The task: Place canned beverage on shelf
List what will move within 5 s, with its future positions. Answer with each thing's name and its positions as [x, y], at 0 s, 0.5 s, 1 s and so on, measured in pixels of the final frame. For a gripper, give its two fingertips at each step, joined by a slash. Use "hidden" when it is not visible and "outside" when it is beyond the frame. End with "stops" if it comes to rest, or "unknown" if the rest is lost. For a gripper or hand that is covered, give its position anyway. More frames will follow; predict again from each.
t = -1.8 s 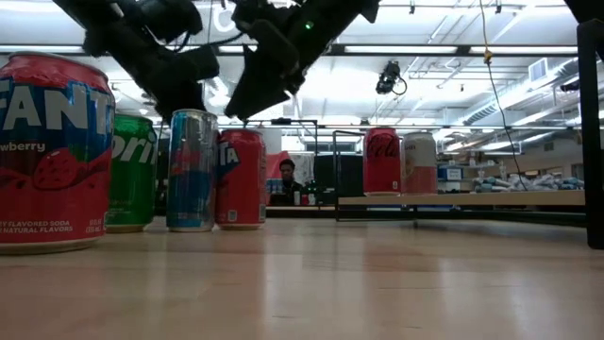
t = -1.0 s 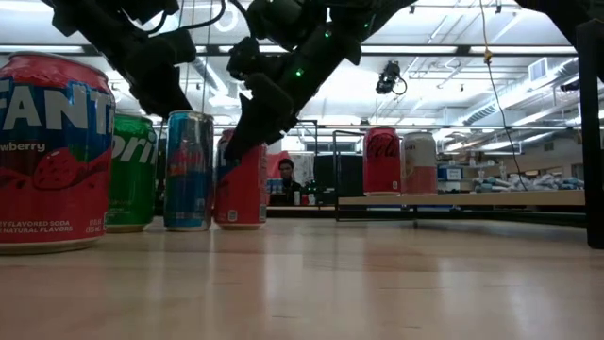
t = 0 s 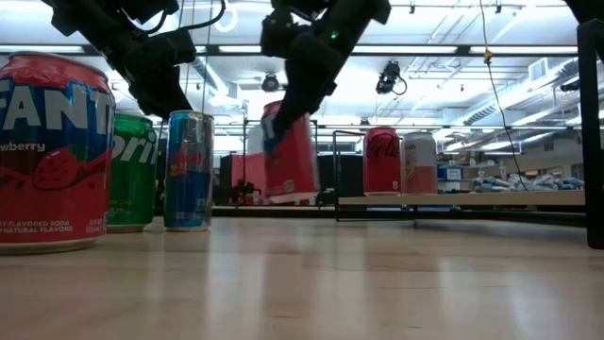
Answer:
red strawberry Fanta can: [290, 151] [342, 133] [390, 128] [423, 148] [429, 154] [433, 154] stops
robot's right gripper: [276, 128]/[278, 135] [327, 112]/[325, 119] [379, 110]/[372, 116] [420, 138]/[414, 134] [419, 141]/[417, 139] [420, 131]/[420, 132] [433, 130]/[434, 128] [432, 131]/[440, 128] [438, 136]/[448, 130] [430, 132]/[446, 130] [417, 148]/[440, 143]

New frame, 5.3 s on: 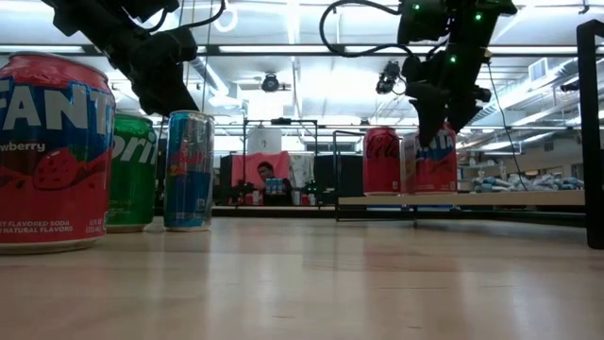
red strawberry Fanta can: [435, 158] [441, 159] [445, 159] stops
robot's left gripper: [200, 127]/[202, 121] [199, 127]/[202, 121] [199, 128]/[201, 121] [199, 128]/[201, 121] [199, 128]/[201, 121] [199, 128]/[201, 121] [200, 127]/[202, 120] [219, 107]/[221, 101] [230, 92]/[232, 84] [213, 77]/[203, 65] [218, 113]/[206, 100]
robot's right gripper: [423, 146]/[447, 141] [428, 145]/[452, 140] [434, 147]/[455, 141] [438, 144]/[458, 140] [438, 141]/[458, 138] [438, 141]/[456, 138] [423, 109]/[443, 110] [361, 50]/[376, 67] [327, 66]/[342, 81] [294, 101]/[310, 108] [286, 120]/[304, 121]

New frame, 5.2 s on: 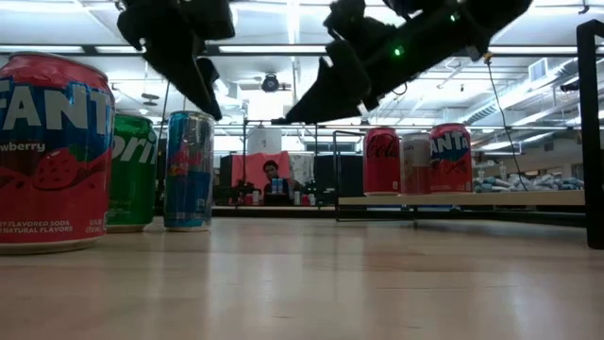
slim blue and silver Red Bull can: [189, 171] [201, 167] [214, 163] [246, 159] [273, 154] [298, 155] [297, 162] [289, 170] [284, 175] stops
robot's left gripper: [220, 120]/[208, 108] [205, 149]/[186, 144] [211, 154]/[193, 153] [258, 147]/[247, 145] [290, 138]/[273, 137] [318, 136]/[299, 137] [307, 152]/[280, 153] [308, 145]/[276, 152] [289, 131]/[260, 135] [275, 98]/[267, 84] [273, 61]/[267, 43]
robot's right gripper: [287, 121]/[305, 123] [291, 124]/[308, 127] [296, 131]/[309, 136] [311, 152]/[321, 147] [327, 172]/[331, 154] [338, 185]/[337, 162] [333, 177]/[334, 155] [333, 177]/[334, 155] [333, 177]/[334, 155] [339, 185]/[340, 163] [322, 154]/[333, 132]

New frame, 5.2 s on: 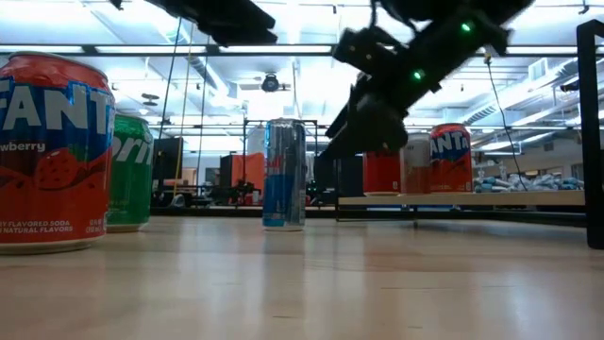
slim blue and silver Red Bull can: [284, 175] [284, 175] [284, 175] [284, 175] [284, 175] [286, 174] [312, 151] [361, 110] [398, 133] [409, 151] [411, 151]
robot's left gripper: [276, 39]/[274, 24] [259, 28]/[261, 17] [259, 35]/[254, 24] [247, 65]/[242, 47] [237, 89]/[231, 70] [232, 100]/[232, 86] [232, 100]/[232, 85] [231, 104]/[231, 88] stops
robot's right gripper: [321, 158]/[326, 138] [318, 107]/[317, 108] [298, 78]/[298, 89] [268, 102]/[268, 109] [280, 166]/[271, 167] [276, 165]/[270, 165] [303, 140]/[295, 144] [355, 101]/[345, 109] [390, 127]/[381, 130] [401, 142]/[391, 144] [406, 144]/[396, 145]

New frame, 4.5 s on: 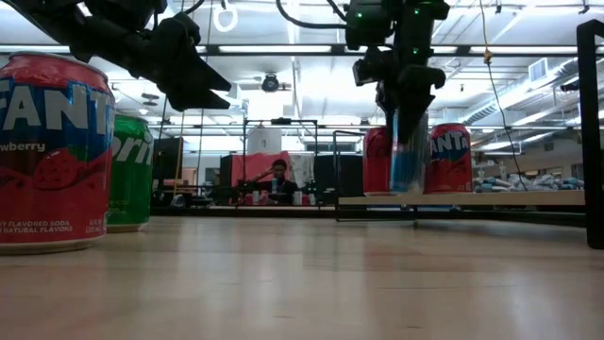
robot's left gripper: [230, 106]/[231, 88] [230, 106]/[230, 89] [230, 106]/[230, 89] [229, 108]/[229, 91] [229, 108]/[229, 91] [229, 108]/[229, 91] [229, 108]/[229, 91] [232, 101]/[232, 84] [232, 82]/[226, 57] [205, 90]/[194, 63] [185, 109]/[173, 85]
robot's right gripper: [401, 142]/[391, 144] [406, 144]/[396, 145] [419, 144]/[402, 145] [420, 145]/[402, 145] [422, 145]/[402, 142] [404, 120]/[389, 120] [383, 95]/[371, 97] [340, 67]/[332, 74] [304, 92]/[301, 98] [283, 97]/[291, 103] [295, 121]/[300, 124]

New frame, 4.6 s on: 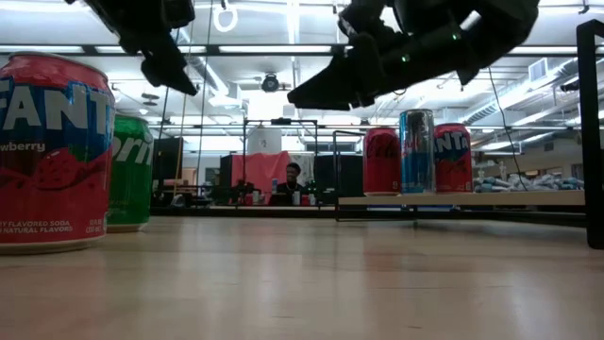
green Sprite can: [123, 174] [123, 174] [123, 174] [123, 174] [123, 174] [123, 174] [154, 172] [206, 165] [234, 164] [244, 170] [254, 175]
robot's left gripper: [196, 94]/[185, 66] [183, 113]/[169, 91] [168, 111]/[165, 78] [156, 110]/[137, 86] [155, 127]/[128, 118] [134, 157]/[101, 154] [175, 149]/[131, 159] [229, 134]/[184, 150] [254, 149]/[207, 166] [274, 124]/[234, 138] [259, 101]/[230, 109]
robot's right gripper: [287, 98]/[294, 105] [295, 133]/[299, 135] [296, 141]/[296, 141] [298, 140]/[297, 142] [299, 142]/[297, 144] [301, 146]/[298, 148] [301, 147]/[298, 148] [301, 147]/[298, 148] [304, 152]/[300, 156] [303, 155]/[301, 157] [305, 159]/[305, 159]

